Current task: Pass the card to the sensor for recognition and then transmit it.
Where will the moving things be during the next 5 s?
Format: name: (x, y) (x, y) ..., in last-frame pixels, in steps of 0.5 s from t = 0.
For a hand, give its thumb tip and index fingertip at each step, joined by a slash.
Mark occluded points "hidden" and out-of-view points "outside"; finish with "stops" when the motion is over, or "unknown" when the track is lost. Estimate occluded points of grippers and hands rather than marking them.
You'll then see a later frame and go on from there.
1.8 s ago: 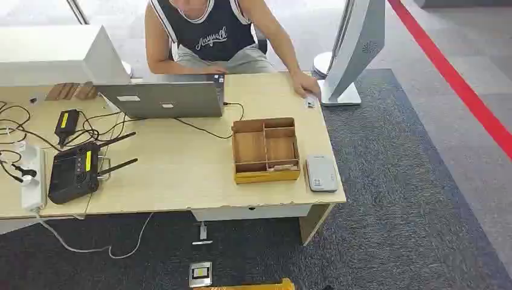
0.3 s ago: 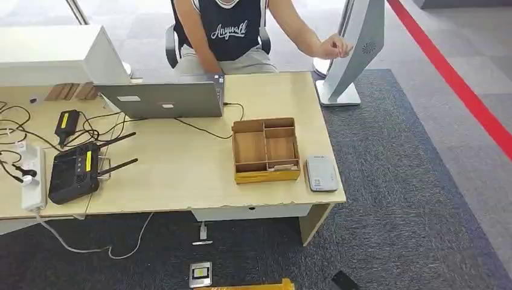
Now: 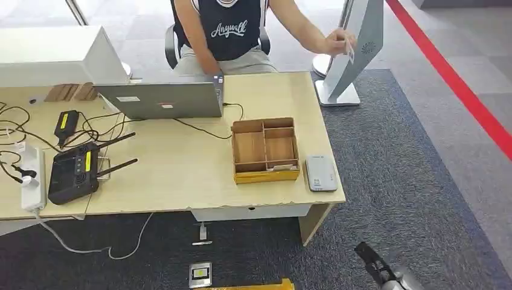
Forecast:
white ID card: (350, 50) (350, 59) (352, 61) (352, 52) (342, 51) (326, 61) (309, 76) (308, 76) (311, 74) hidden hidden
hand (human) on the left: (346, 50)/(352, 44) (346, 57)/(351, 53) (346, 57)/(352, 53) (344, 49)/(349, 43) (335, 50)/(340, 42) (320, 59)/(326, 53) (304, 69)/(311, 69) (300, 71)/(307, 70) (292, 77)/(296, 81) (288, 86)/(295, 91) (287, 89)/(294, 93)
right hand (robot): outside outside (460, 165)/(481, 140) (442, 122)/(463, 86) (382, 79)/(401, 32) (323, 73)/(338, 25) (300, 84)/(312, 36) (303, 82)/(306, 54) (309, 78)/(307, 68) (310, 78)/(307, 70) (310, 87)/(307, 79)

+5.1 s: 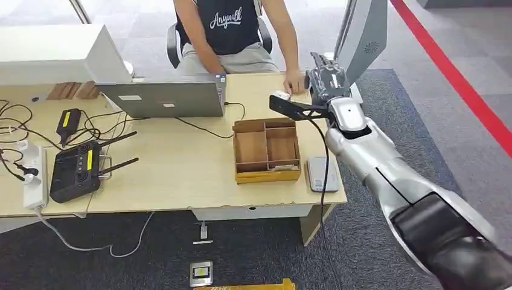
right hand (robot): (310, 90)/(306, 82) (322, 110)/(319, 102) (329, 119)/(325, 111) (328, 127)/(325, 119) (325, 138)/(321, 129) (319, 147)/(315, 139) (318, 151)/(314, 144) (327, 156)/(324, 150) (329, 161)/(326, 155) (329, 163)/(326, 157) (337, 130)/(333, 124)

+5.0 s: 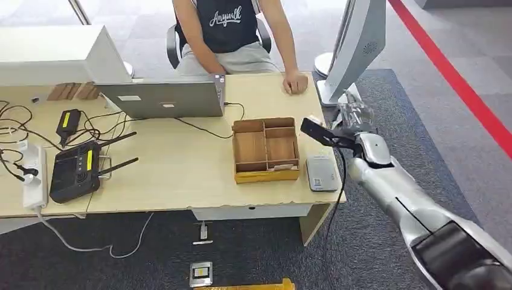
hand (human) on the left: (288, 92)/(294, 93) (294, 72)/(303, 80) (290, 64)/(300, 77) (273, 77)/(279, 90) (278, 80)/(285, 88) (289, 83)/(298, 88) (293, 87)/(307, 92) (294, 87)/(310, 94) (294, 88)/(312, 96) stops
right hand (robot): (337, 130)/(333, 124) (326, 103)/(322, 96) (309, 88)/(305, 80) (284, 90)/(280, 83) (277, 97)/(278, 70) (275, 101)/(282, 60) (271, 95)/(285, 59) (269, 92)/(287, 59) (280, 122)/(296, 84) (284, 127)/(299, 86) (282, 138)/(295, 92)

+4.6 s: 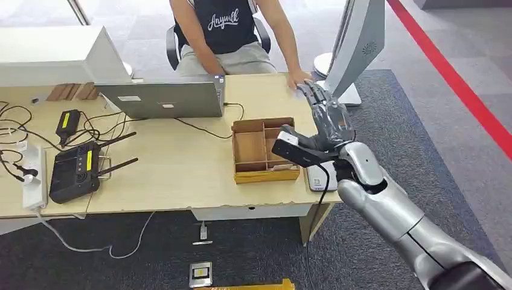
right hand (robot): (284, 127)/(299, 85) (282, 141)/(294, 94) (279, 155)/(288, 103) (283, 167)/(284, 119) (285, 175)/(282, 128) (289, 180)/(280, 135) (285, 181)/(274, 139) (280, 181)/(266, 145) (279, 179)/(264, 145) (281, 176)/(268, 142) (283, 176)/(272, 141)

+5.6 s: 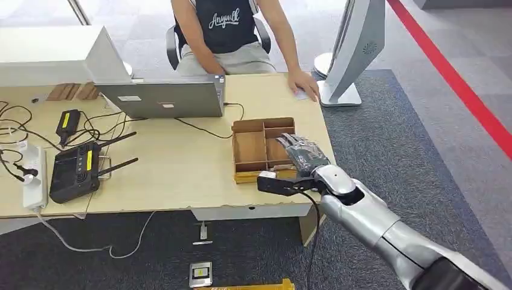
tan card: (282, 167) (282, 167) (282, 167) (282, 167) (282, 167) (282, 165) (284, 156) (290, 124) (292, 90) (288, 77) (285, 72)
hand (human) on the left: (295, 91)/(315, 101) (295, 91)/(315, 101) (295, 91)/(315, 101) (295, 91)/(315, 101) (295, 91)/(315, 101) (294, 89)/(314, 99) (291, 88)/(312, 97) (281, 69)/(301, 77) (270, 51)/(286, 61) (271, 67)/(284, 82) (273, 68)/(280, 83)
right hand (robot): (286, 176)/(277, 139) (285, 177)/(274, 141) (284, 179)/(272, 145) (282, 177)/(271, 149) (282, 172)/(276, 162) (283, 169)/(279, 162) (286, 160)/(282, 152) (290, 129)/(285, 122) (293, 97)/(287, 92) (290, 86)/(284, 79) (285, 78)/(280, 70)

